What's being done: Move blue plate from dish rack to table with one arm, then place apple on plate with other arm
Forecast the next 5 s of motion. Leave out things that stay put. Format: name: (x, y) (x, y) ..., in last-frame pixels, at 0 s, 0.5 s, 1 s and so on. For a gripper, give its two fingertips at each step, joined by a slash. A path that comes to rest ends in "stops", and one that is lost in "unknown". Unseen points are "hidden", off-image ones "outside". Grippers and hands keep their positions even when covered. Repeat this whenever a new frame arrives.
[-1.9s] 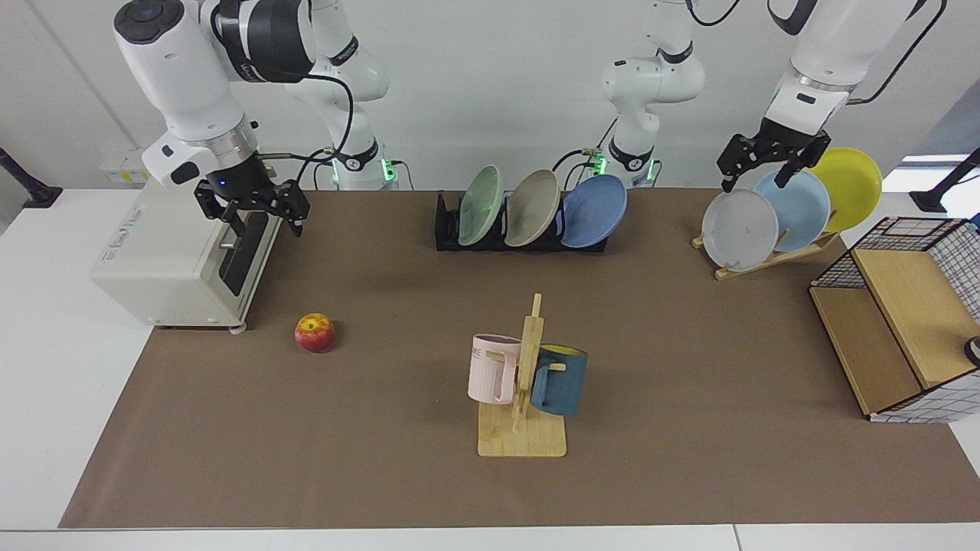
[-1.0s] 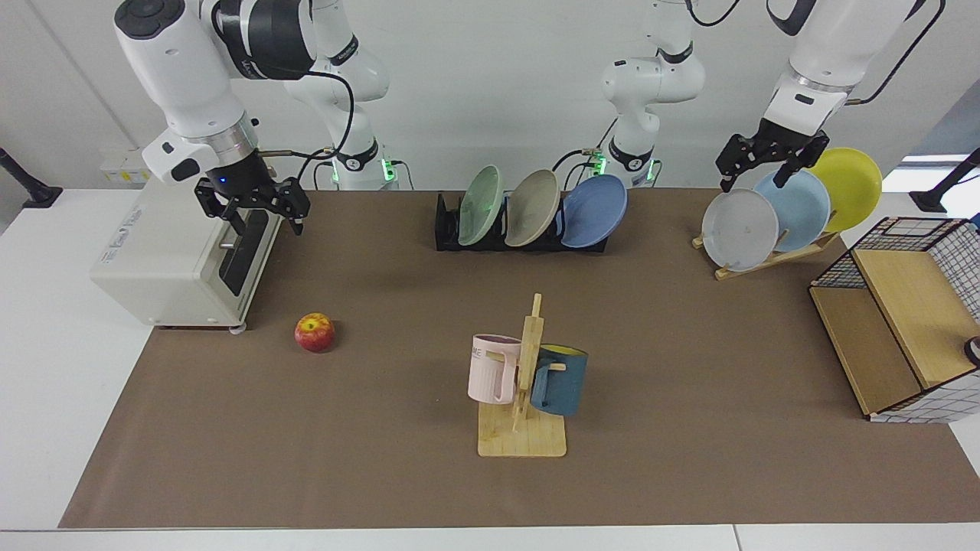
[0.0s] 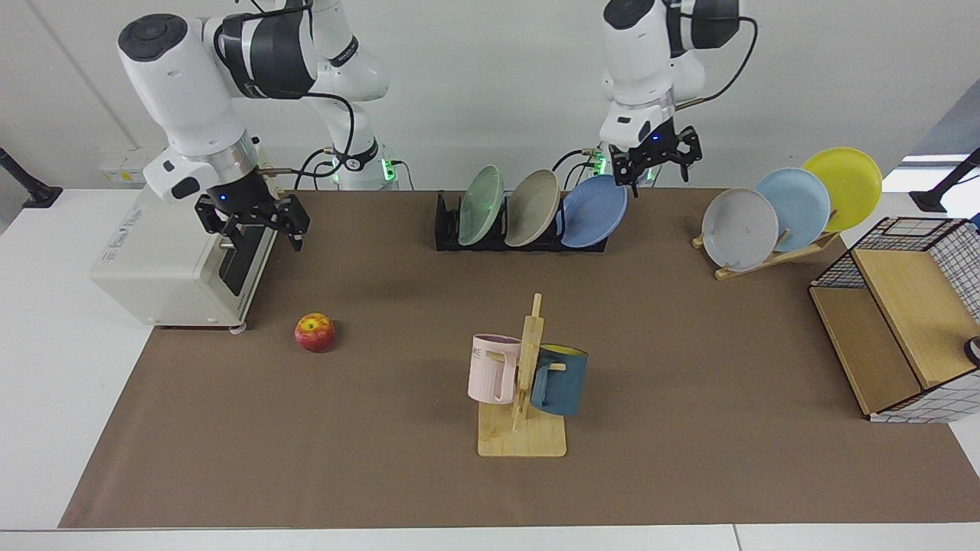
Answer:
blue plate: (593, 211) (593, 211) (593, 211) (593, 211) (611, 216) (638, 246) (623, 285) (565, 305) (525, 306) (517, 305) (518, 307)
red apple: (315, 332) (315, 332) (315, 332) (315, 332) (315, 332) (315, 332) (315, 333) (308, 325) (296, 300) (295, 288) (306, 289)
robot's left gripper: (642, 194)/(689, 180) (614, 212)/(654, 200) (613, 219)/(649, 209) (622, 216)/(631, 214) (639, 202)/(643, 201) (682, 215)/(686, 214) (671, 280)/(674, 279) (592, 313)/(595, 313) (560, 310)/(563, 309) (556, 308)/(559, 308) (552, 309)/(574, 309)
robot's right gripper: (244, 247)/(297, 247) (271, 299)/(321, 298) (291, 327)/(337, 325) (294, 330)/(338, 329) (297, 337)/(339, 337) (298, 336)/(340, 336) (305, 338)/(336, 336) (295, 334)/(329, 331) (281, 300)/(318, 297) (281, 297)/(318, 294) (290, 297)/(327, 293)

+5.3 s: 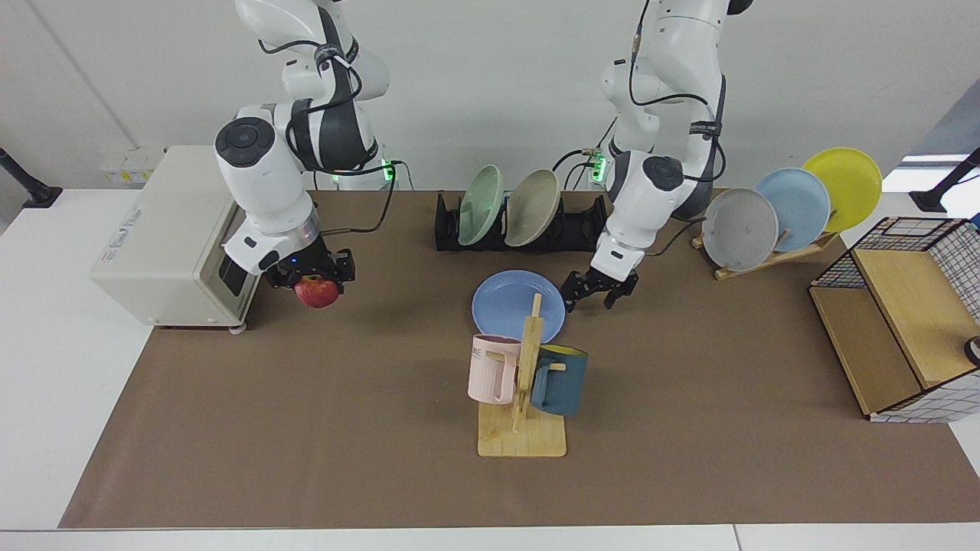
red apple: (317, 288) (381, 278) (447, 274) (491, 281) (508, 286) (513, 291) stops
robot's left gripper: (569, 311)/(604, 308) (630, 289)/(672, 283) (725, 223)/(773, 218) (723, 202)/(774, 199) (716, 202)/(765, 202) (726, 203)/(774, 202) (710, 201)/(759, 202) stops
robot's right gripper: (305, 295)/(342, 292) (364, 284)/(399, 283) (434, 278)/(467, 279) (484, 287)/(514, 289) (495, 289)/(525, 291) (496, 296)/(525, 298) (498, 296)/(535, 298) (485, 281)/(530, 283) (369, 294)/(419, 289) (268, 275)/(319, 273) (244, 259)/(297, 258)

